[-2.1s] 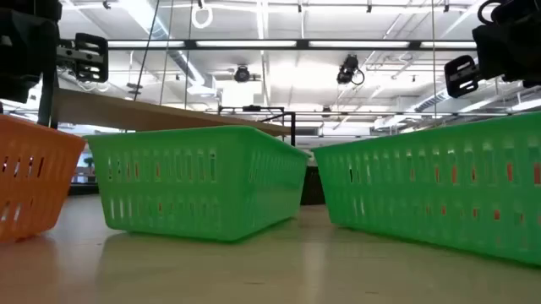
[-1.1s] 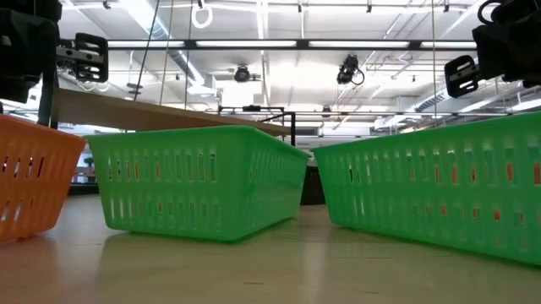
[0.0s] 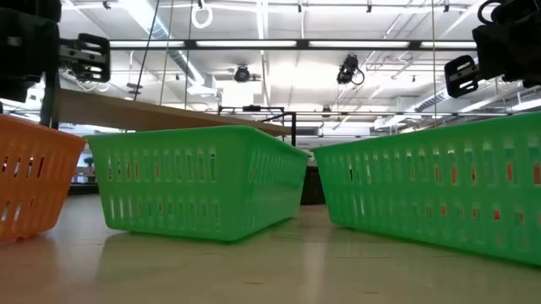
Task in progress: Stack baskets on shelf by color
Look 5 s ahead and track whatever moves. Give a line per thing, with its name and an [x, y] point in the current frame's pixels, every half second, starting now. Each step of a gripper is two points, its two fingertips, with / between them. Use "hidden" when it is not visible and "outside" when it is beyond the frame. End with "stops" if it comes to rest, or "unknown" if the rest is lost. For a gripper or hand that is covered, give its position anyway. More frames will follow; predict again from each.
wooden shelf with black legs: [172, 129] [193, 130] stops
orange plastic basket: [203, 183] [203, 183] [203, 183] [203, 183] [203, 183] [203, 183] [203, 183] [203, 183] [247, 82] [237, 60] [250, 68]
robot's left gripper: [27, 22]/[19, 20] [99, 39]/[93, 37] [99, 32]/[93, 28] outside [203, 25]/[191, 4] [198, 103]/[185, 93] [170, 173]/[159, 177] [164, 187]/[164, 188] [215, 95]/[215, 95] [192, 60]/[192, 60] [227, 77]/[227, 77]
robot's right gripper: [477, 32]/[474, 34] [477, 32]/[474, 34] [477, 29]/[474, 32] outside [429, 29]/[426, 32] [414, 57]/[412, 64] [414, 59]/[412, 66] [414, 55]/[412, 63] [415, 52]/[413, 60] [416, 48]/[413, 56] [416, 47]/[414, 56]

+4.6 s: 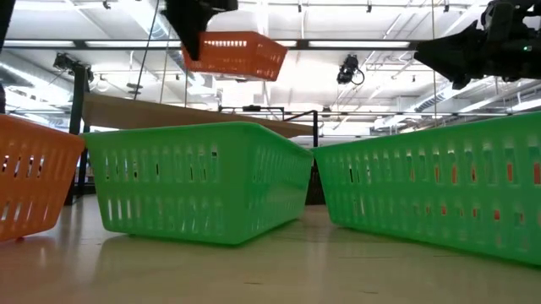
orange plastic basket: [235, 56] [254, 71] [263, 85] [267, 96] [270, 107] stops
robot's left gripper: [198, 62]/[198, 62] [234, 79]/[234, 79] [231, 100]/[230, 100] [233, 112]/[232, 112] [245, 112]/[238, 114] [241, 81]/[233, 86] [213, 30]/[210, 22] outside outside outside outside
robot's right gripper: [416, 47]/[414, 56] [416, 47]/[414, 56] [417, 45]/[414, 55] [417, 48]/[413, 57] [417, 50]/[413, 60] [418, 48]/[413, 59] [427, 17]/[422, 29] [429, 12]/[423, 26] [428, 15]/[422, 29] [429, 14]/[422, 28] [436, 3]/[425, 20]

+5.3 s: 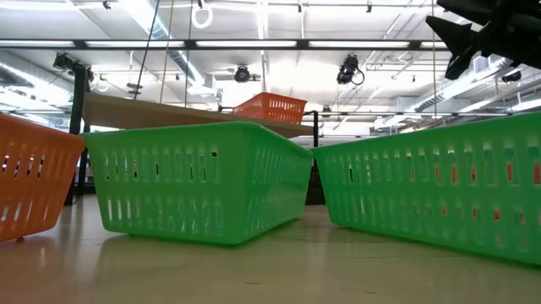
black plastic basket: hidden hidden [52, 21] [178, 55] [207, 89] [213, 95] [218, 99] [218, 99] [217, 98] stops
robot's left gripper: outside outside outside [188, 69]/[188, 69] [221, 97]/[221, 97] [225, 105]/[226, 105] [226, 106]/[230, 104] [227, 79]/[233, 75] [212, 96]/[218, 93] [213, 98]/[218, 96] [224, 98]/[225, 98]
robot's right gripper: [436, 3]/[426, 19] [437, 3]/[426, 20] [438, 1]/[427, 18] [437, 2]/[427, 17] [431, 12]/[423, 26] [431, 14]/[422, 29] [431, 14]/[422, 29] [433, 10]/[423, 25] stops

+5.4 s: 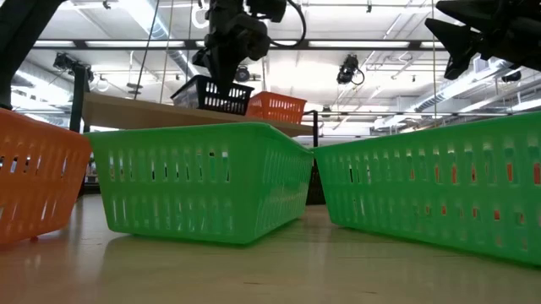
green plastic basket: [202, 182] [202, 182] [202, 182] [202, 182] [202, 182] [215, 154] [230, 91] [219, 38] [162, 40] [131, 68] [137, 79]
robot's left gripper: [223, 98]/[226, 96] [234, 70]/[239, 65] [236, 14]/outside [200, 28]/outside [179, 105]/[145, 84] [181, 198]/[167, 199] [231, 21]/[231, 20] outside [167, 33]/[168, 33] [130, 68]/[130, 68] [137, 89]/[137, 89]
robot's right gripper: [436, 7]/[425, 22] [436, 7]/[425, 22] [436, 6]/[425, 22] [434, 9]/[424, 25] [429, 22]/[419, 38] [431, 21]/[421, 37] [431, 20]/[421, 37] [432, 20]/[421, 37] stops

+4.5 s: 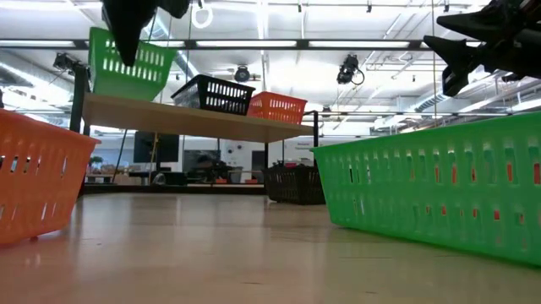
green plastic basket: [131, 68] [137, 79] stops
orange plastic basket: [24, 176] [24, 176] [24, 176] [24, 176] [24, 176] [24, 176] [27, 175] [123, 94] [224, 38] [287, 35] [398, 10]
robot's left gripper: [130, 68]/[130, 68] [137, 89]/[137, 89] [131, 82]/[133, 81] [162, 9]/[164, 1] outside outside outside outside outside [237, 3]/[236, 3] outside
robot's right gripper: [436, 22]/[424, 40] [436, 22]/[424, 40] [436, 22]/[424, 40] [438, 21]/[425, 38] [438, 25]/[425, 43] [437, 27]/[424, 45] [437, 29]/[424, 47] [438, 28]/[425, 46] outside outside outside

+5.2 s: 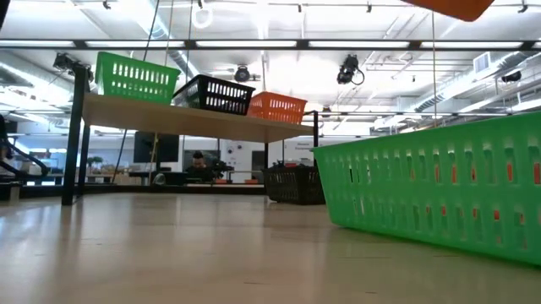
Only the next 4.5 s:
orange plastic basket: [440, 0] hidden hidden [382, 10] [329, 26] [282, 35] [273, 75] [281, 84] [278, 90] [275, 100]
robot's right gripper: outside outside outside outside [341, 18]/[341, 18] [281, 31]/[280, 31] [270, 78]/[270, 78] [280, 87]/[280, 87] [280, 86]/[277, 85] [272, 58]/[268, 57]

